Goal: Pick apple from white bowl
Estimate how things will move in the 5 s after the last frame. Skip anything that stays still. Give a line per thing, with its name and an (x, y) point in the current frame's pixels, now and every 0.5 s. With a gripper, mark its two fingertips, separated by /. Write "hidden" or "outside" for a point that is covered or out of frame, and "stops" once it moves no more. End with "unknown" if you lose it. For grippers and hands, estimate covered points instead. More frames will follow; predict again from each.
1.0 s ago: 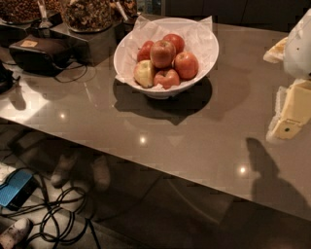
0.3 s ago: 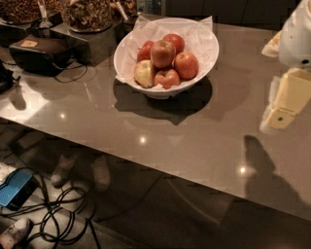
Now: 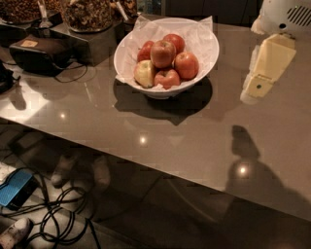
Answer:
robot gripper with yellow fingers: (247, 101)/(254, 30) (233, 93)/(243, 23) (188, 70)/(204, 6) (181, 65)/(198, 5) (162, 54)/(184, 6) (157, 50)/(182, 7) (155, 45)/(186, 13) (160, 45)/(186, 22) (157, 48)/(186, 23) (154, 51)/(183, 26) (153, 54)/(181, 28)

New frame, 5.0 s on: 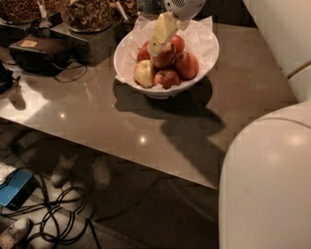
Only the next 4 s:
red apple: (163, 54) (163, 54) (163, 54) (163, 54) (163, 54) (162, 54) (162, 54) (161, 50) (159, 36)
robot gripper with yellow fingers: (153, 54)/(181, 28) (151, 57)/(182, 31) (151, 60)/(181, 35) (151, 63)/(179, 39) (150, 68)/(178, 44) (154, 66)/(172, 48) (154, 66)/(170, 49) (153, 63)/(170, 45) (153, 53)/(170, 35)

